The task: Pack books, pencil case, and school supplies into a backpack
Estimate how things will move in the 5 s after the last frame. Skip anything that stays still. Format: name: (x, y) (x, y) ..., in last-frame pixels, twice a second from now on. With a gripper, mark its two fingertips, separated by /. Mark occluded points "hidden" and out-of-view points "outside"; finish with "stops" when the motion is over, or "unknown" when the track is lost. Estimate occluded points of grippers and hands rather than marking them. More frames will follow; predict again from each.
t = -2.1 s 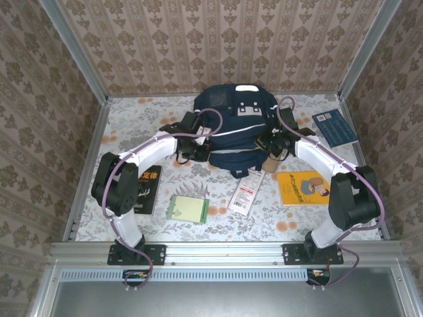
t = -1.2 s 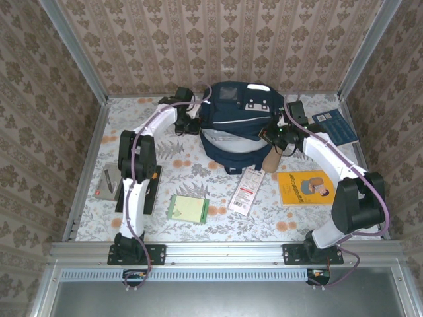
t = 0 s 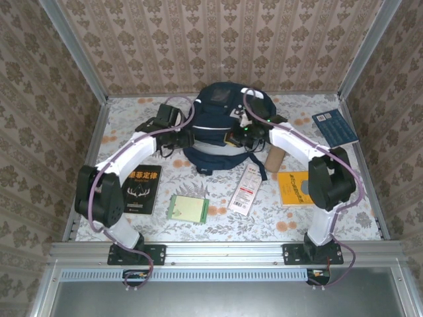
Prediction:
black book: (139, 189) (139, 189) (141, 186) (143, 184) (160, 184) (165, 185) (166, 182) (167, 179) (168, 176) stops
green notepad: (188, 209) (188, 209) (188, 209) (188, 209) (202, 213) (206, 215) stops
left gripper: (194, 133)/(194, 145) (161, 153)/(164, 163) (150, 165)/(153, 175) (146, 175)/(148, 186) (161, 181)/(164, 188) (159, 184)/(162, 189) (158, 184)/(160, 189) (157, 183)/(160, 188) stops
right gripper: (225, 138)/(227, 141) (208, 145)/(208, 155) (196, 154)/(197, 166) (186, 163)/(187, 176) (178, 160)/(180, 175) (178, 164)/(180, 178) (178, 166)/(180, 179) (177, 167)/(180, 178) (177, 168)/(180, 178) (175, 163)/(180, 176) (180, 149)/(185, 163)

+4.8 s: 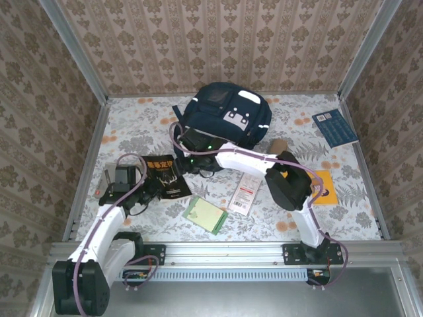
navy blue backpack: (221, 126) (221, 126) (221, 126) (217, 129) (213, 132) (212, 135) (216, 129) (218, 127) (213, 129) stops
black book: (167, 177) (165, 175) (163, 170) (166, 157) (169, 143) (173, 134) (180, 124) (189, 127) hidden hidden hidden
left gripper: (158, 182)/(161, 187) (159, 181)/(161, 186) (158, 176)/(161, 181) (162, 164)/(165, 168) (166, 151)/(169, 156) (174, 140)/(176, 144) (181, 133)/(184, 137) (189, 139)/(192, 143) (196, 140)/(199, 144) (192, 135)/(195, 139) (194, 134)/(197, 138)
right gripper: (174, 160)/(180, 174) (199, 141)/(207, 153) (202, 144)/(210, 153) (199, 134)/(205, 141) (197, 124)/(200, 129) (195, 118)/(197, 122) (200, 111)/(201, 115) (202, 106)/(203, 110) (200, 106)/(201, 110) stops

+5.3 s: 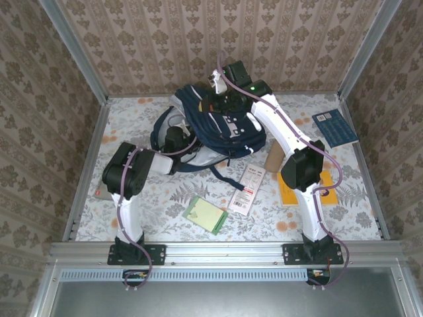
navy blue backpack: (210, 129) (210, 130) (210, 130) (210, 131) (211, 132) (208, 138) (202, 146) (207, 145) (211, 145) stops
left gripper: (201, 137)/(204, 141) (205, 136)/(208, 140) (207, 136)/(210, 142) (209, 136)/(213, 144) (199, 134)/(203, 142) (181, 137)/(185, 145) (169, 142)/(174, 152) (174, 147)/(178, 158) (177, 164)/(180, 175) (187, 157)/(189, 170) (197, 151)/(199, 165)
right gripper: (200, 104)/(200, 108) (200, 106)/(200, 110) (199, 107)/(200, 111) (199, 108)/(200, 111) (199, 108)/(200, 112) (206, 111)/(207, 118) (234, 122)/(234, 133) (268, 135)/(265, 145) (270, 137)/(268, 147) (270, 146)/(268, 155) (271, 155)/(269, 164)

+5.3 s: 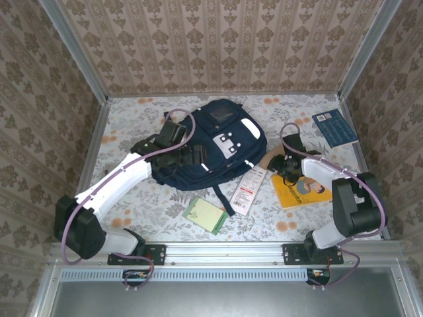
yellow book: (302, 187) (293, 189) (293, 190) (290, 184) (288, 181) (288, 181) (289, 182) (293, 184) stops
left gripper: (204, 147)/(206, 162) (236, 150)/(235, 166) (271, 161)/(267, 176) (282, 167)/(277, 179) (284, 169)/(279, 181) (282, 168)/(277, 179) (282, 165)/(276, 177) (284, 163)/(279, 175) (286, 163)/(281, 175) (284, 167)/(279, 179) (283, 165)/(279, 177)
right gripper: (272, 160)/(269, 169) (280, 168)/(276, 177) (293, 190)/(291, 197) (294, 186)/(292, 191) (293, 181)/(291, 187) (294, 181)/(292, 187) (296, 182)/(294, 188) (299, 185)/(297, 191) stops

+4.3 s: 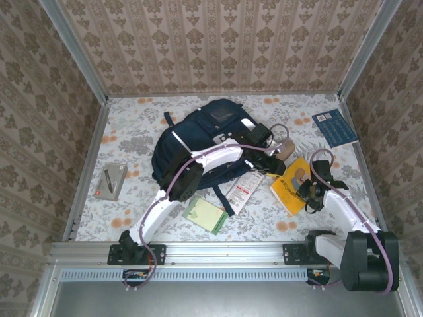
yellow book: (295, 186) (293, 186) (295, 183) (297, 182) (297, 181) (296, 178) (294, 175) (277, 152) (229, 126) (163, 130) (139, 146)
left gripper: (286, 165)/(280, 177) (282, 168)/(277, 181) (285, 162)/(281, 174) (286, 158)/(284, 169) (287, 156)/(286, 167) (287, 156)/(286, 166) (284, 165)/(282, 171) (265, 152)/(264, 156) (219, 134)/(220, 138) (162, 143)/(164, 147) (142, 160)/(144, 164)
right gripper: (299, 188)/(297, 194) (299, 188)/(297, 194) (298, 187)/(296, 193) (297, 186)/(295, 192) (296, 185)/(294, 191) (295, 182)/(293, 188) (295, 175)/(292, 182) (286, 161)/(282, 171) (254, 148)/(253, 162) (202, 152)/(206, 167) (176, 164)/(182, 173)

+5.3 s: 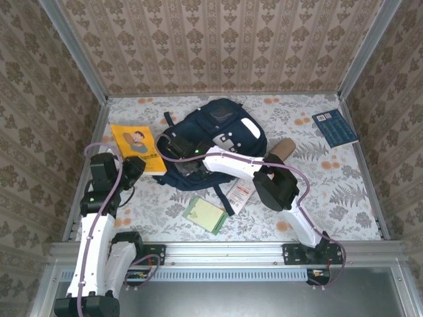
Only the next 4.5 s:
navy blue backpack: (210, 145) (211, 143) (210, 139) (209, 138) (208, 137) (206, 136) (209, 136) (214, 135) (215, 135) (211, 137)
yellow book: (138, 149) (137, 151) (150, 152) hidden hidden hidden hidden hidden hidden hidden
left gripper: (141, 162)/(144, 166) (141, 164)/(143, 168) (152, 162)/(155, 166) (168, 159)/(170, 163) (183, 155)/(186, 160) (199, 151)/(202, 157) (202, 141)/(206, 149) (212, 140)/(216, 148) (211, 142)/(215, 150) (200, 144)/(204, 152)
right gripper: (178, 167)/(184, 173) (182, 153)/(185, 157) (191, 131)/(192, 135) (191, 125)/(193, 129) (192, 119)/(193, 123) (192, 114)/(193, 118) (194, 113)/(194, 117) (198, 113)/(198, 117) (198, 115)/(198, 119) (194, 118)/(195, 122)

